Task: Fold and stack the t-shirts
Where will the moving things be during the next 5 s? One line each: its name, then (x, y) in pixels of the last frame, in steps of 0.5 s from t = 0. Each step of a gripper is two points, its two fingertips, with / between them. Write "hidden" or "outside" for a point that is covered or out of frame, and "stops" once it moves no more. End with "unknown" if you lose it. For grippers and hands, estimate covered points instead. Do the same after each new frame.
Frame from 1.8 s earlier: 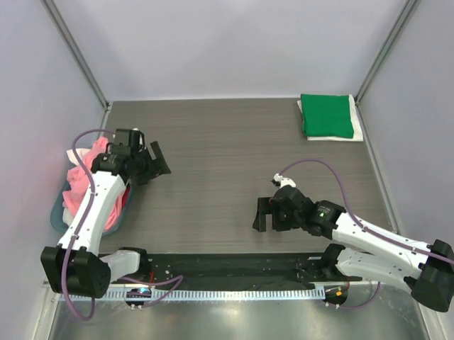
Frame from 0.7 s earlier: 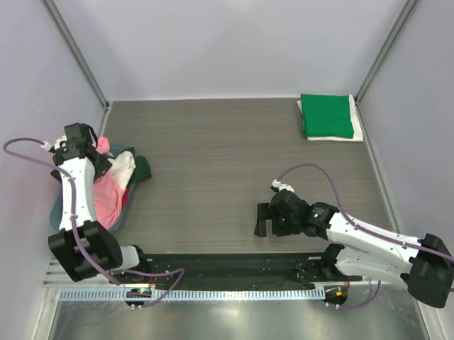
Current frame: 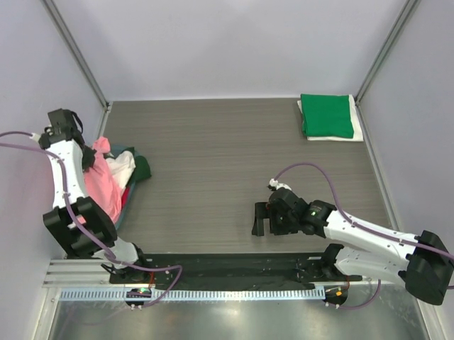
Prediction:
pink t-shirt: (97, 183) (122, 114) (188, 168) (216, 191) (216, 191) (216, 191) (221, 166) (241, 154) (255, 181) (257, 195) (257, 195)
robot's left gripper: (89, 167)/(89, 167) (127, 69)/(127, 69) (150, 163)/(168, 150) (150, 187)/(167, 174) (169, 185)/(184, 173) (186, 174)/(187, 174) (184, 167)/(184, 167) (151, 134)/(154, 132) (149, 203)/(166, 193) (190, 192)/(207, 189) (221, 184)/(237, 183)
robot's right gripper: (253, 232)/(275, 231) (247, 211)/(270, 209) (265, 192)/(290, 194) (241, 192)/(265, 191) (231, 178)/(252, 178) (220, 176)/(237, 175) (232, 175)/(232, 175) (280, 116)/(280, 116) (287, 195)/(288, 195) (270, 226)/(276, 227) (264, 218)/(280, 222)

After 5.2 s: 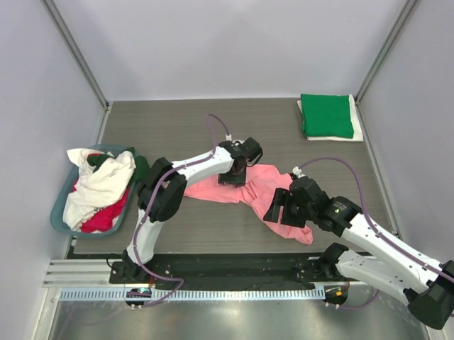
pink t-shirt: (257, 195) (257, 195) (255, 194) (257, 197) (257, 197) (256, 196) (259, 173) (245, 150) (273, 187) (251, 195) (231, 185)
robot's left gripper: (225, 184)/(236, 185) (223, 188)/(224, 188) (212, 178)/(212, 178) (179, 171)/(179, 171) (180, 172)/(180, 172) (177, 175)/(177, 175) (173, 136)/(173, 136) (127, 111)/(127, 111) (76, 118)/(76, 118) (158, 110)/(158, 110) (159, 142)/(180, 138)
robot's right gripper: (264, 218)/(281, 222) (265, 218)/(281, 222) (275, 200)/(297, 211) (311, 199)/(325, 218) (315, 194)/(325, 206) (314, 195)/(314, 195) (323, 135)/(323, 135) (379, 90)/(379, 90) outside (320, 72)/(320, 72) (292, 107)/(311, 112)

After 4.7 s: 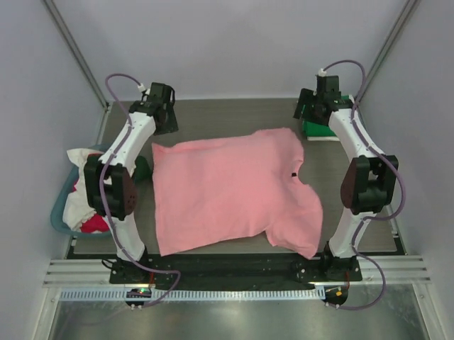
pink t-shirt: (231, 191) (231, 181) (231, 176) (236, 174) (242, 172) stops
robot's left gripper: (152, 135)/(170, 131) (161, 150)/(182, 146) (163, 162)/(183, 158) (162, 169)/(182, 165) (166, 170)/(186, 165) (151, 194)/(169, 184) (144, 223)/(155, 210) (151, 217)/(159, 208) (158, 212)/(160, 209) stops
robot's right gripper: (296, 114)/(313, 119) (272, 119)/(290, 123) (250, 128)/(263, 134) (254, 120)/(266, 127) (270, 120)/(283, 128) (248, 108)/(264, 113) (272, 177)/(289, 184) (284, 202)/(301, 211) (288, 214)/(305, 224) (286, 216)/(303, 226) (284, 229)/(299, 240)

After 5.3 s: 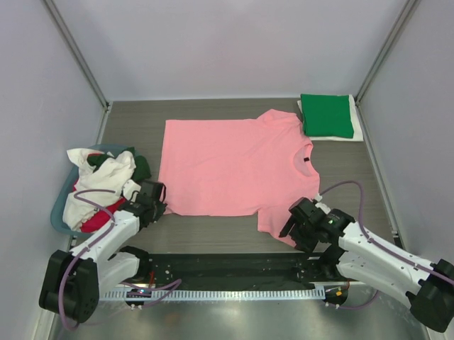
pink t-shirt: (242, 172) (242, 172) (240, 171) (233, 166) (236, 156) (237, 154) stops
robot's left gripper: (160, 210)/(160, 210) (160, 210)/(160, 210) (154, 208)/(154, 208) (153, 196)/(153, 196) (151, 177)/(151, 177) (153, 166)/(153, 166) (157, 154)/(160, 153) (148, 169)/(163, 162) (153, 196)/(168, 185) (152, 193)/(165, 183) (153, 187)/(162, 180)
robot's right gripper: (281, 236)/(296, 247) (289, 240)/(291, 241) (291, 226)/(291, 226) (294, 189)/(294, 189) (295, 159)/(295, 159) (293, 146)/(294, 147) (291, 135)/(301, 137) (301, 156)/(316, 163) (304, 181)/(316, 189) (308, 182)/(314, 186) (310, 182)/(312, 183)

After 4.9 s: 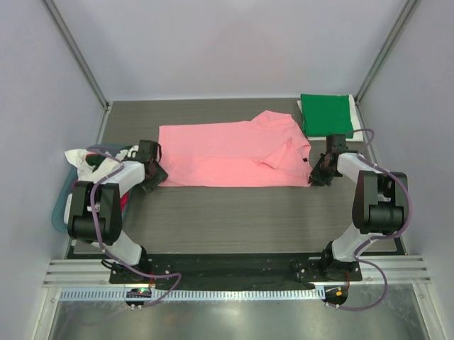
pink t-shirt: (238, 153) (238, 153) (238, 145) (238, 177) (238, 184) (238, 184) (246, 183) stops
robot's left gripper: (153, 188)/(162, 180) (158, 180)/(158, 180) (147, 163)/(147, 163) (150, 209)/(151, 207) (141, 201)/(151, 189) (166, 190)/(177, 183) (174, 193)/(185, 187) (169, 175)/(182, 170) (149, 192)/(164, 187) stops
robot's right gripper: (310, 182)/(312, 183) (310, 180)/(310, 180) (320, 164)/(320, 164) (315, 206)/(318, 208) (306, 181)/(318, 195) (263, 165)/(276, 172) (282, 171)/(295, 180) (277, 149)/(291, 157) (281, 129)/(295, 134) (288, 134)/(298, 136) (290, 135)/(290, 135)

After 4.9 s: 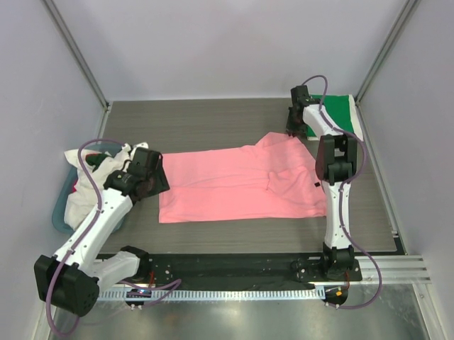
pink t-shirt: (248, 182) (248, 180) (248, 179) (248, 179) (248, 180) (247, 181) (245, 188) (247, 193) (249, 194) (250, 194) (239, 184)
robot's left gripper: (149, 191)/(164, 186) (150, 169)/(163, 165) (156, 162)/(166, 157) (156, 159)/(165, 155) (163, 155)/(164, 154) (164, 152)/(164, 152) (158, 165)/(158, 165) (157, 177)/(157, 177) (144, 185)/(156, 178) (174, 183)/(185, 180) (178, 201)/(187, 199)
robot's right gripper: (290, 135)/(292, 136) (287, 125)/(287, 125) (287, 114)/(287, 114) (288, 115)/(288, 115) (287, 117)/(287, 117) (291, 128)/(291, 128) (303, 151)/(303, 151) (318, 172)/(319, 172) (313, 181)/(333, 197) (284, 182)/(301, 197) (271, 159)/(287, 172)

